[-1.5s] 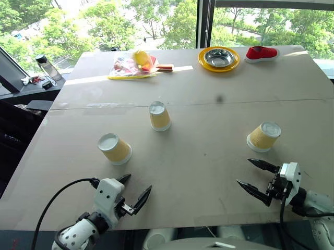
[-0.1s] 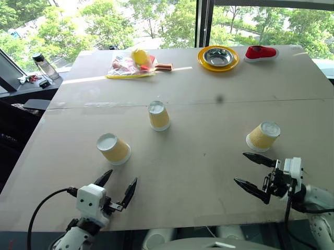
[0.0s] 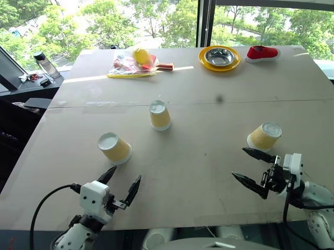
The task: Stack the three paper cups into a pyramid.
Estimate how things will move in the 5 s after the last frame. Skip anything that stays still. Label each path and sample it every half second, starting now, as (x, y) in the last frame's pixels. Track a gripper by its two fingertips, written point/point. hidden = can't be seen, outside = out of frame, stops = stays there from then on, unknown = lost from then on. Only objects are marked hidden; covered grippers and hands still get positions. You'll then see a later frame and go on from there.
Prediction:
yellow paper cup: (264, 137) (263, 136) (262, 134) (249, 126) (227, 112) (222, 111) (221, 111) (218, 110) (217, 110) (222, 111) (223, 111)
yellow paper cup: (160, 116) (158, 116) (156, 116) (155, 116) (153, 117) (153, 117) (152, 117) (149, 117) (148, 117) (154, 116) (155, 115)
yellow paper cup: (115, 149) (113, 149) (111, 150) (110, 151) (108, 152) hidden hidden (104, 155) (103, 155) (108, 151) (110, 150)
left gripper: (117, 166)/(141, 174) (143, 152)/(162, 169) (168, 138)/(184, 164) (163, 135)/(181, 158) (145, 132)/(168, 147) (132, 136)/(158, 147) (116, 142)/(145, 149) (104, 146)/(136, 150) (104, 145)/(136, 149) (112, 134)/(142, 137) (128, 119)/(154, 122)
right gripper: (231, 172)/(242, 148) (241, 153)/(257, 136) (251, 134)/(272, 123) (241, 120)/(261, 114) (220, 108)/(238, 99) (203, 109)/(220, 96) (170, 115)/(186, 99) (144, 119)/(158, 101) (145, 121)/(157, 105) (163, 139)/(175, 119) (220, 162)/(231, 138)

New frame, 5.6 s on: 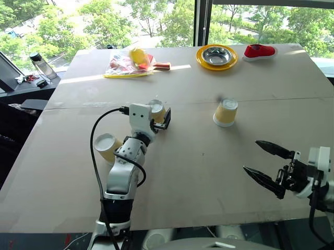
yellow paper cup: (158, 115) (159, 114) (172, 107) (197, 116) (200, 113) (202, 111) (204, 109) (206, 109) stops
yellow paper cup: (112, 149) (112, 149) (112, 149) (112, 149) (112, 149) (112, 149) (112, 149) (115, 148) (116, 146) (117, 145) (130, 128)
left gripper: (147, 106)/(170, 107) (150, 105)/(166, 105) (163, 98)/(181, 99) (192, 103)/(208, 109) (194, 95)/(211, 103) (195, 85)/(214, 97) (176, 85)/(199, 97) (77, 119)/(115, 121) (90, 145)/(122, 145) (98, 141)/(126, 143) (114, 119)/(137, 121)
right gripper: (243, 166)/(255, 141) (243, 162)/(255, 137) (244, 156)/(257, 131) (247, 155)/(264, 131) (247, 154)/(265, 131) (247, 153)/(265, 129) (243, 152)/(260, 127) (225, 153)/(231, 124) (223, 159)/(226, 127) (223, 161)/(226, 129) (226, 155)/(234, 126)

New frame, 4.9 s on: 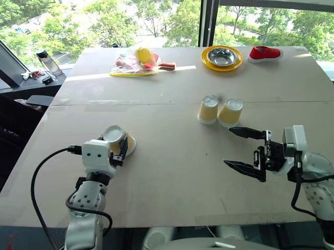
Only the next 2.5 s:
yellow paper cup: (230, 113) (230, 113) (220, 110) stops
yellow paper cup: (208, 109) (208, 109) (199, 108) (197, 108) stops
yellow paper cup: (120, 141) (171, 73) (207, 88) (216, 86) (215, 84) (213, 84)
left gripper: (103, 134)/(127, 134) (159, 57)/(179, 68) (202, 71)/(215, 86) (211, 69)/(224, 85) (210, 68)/(224, 87) (193, 61)/(207, 83)
right gripper: (223, 160)/(228, 129) (240, 135)/(259, 116) (226, 136)/(251, 122) (221, 132)/(248, 118) (221, 131)/(247, 117) (220, 136)/(245, 120)

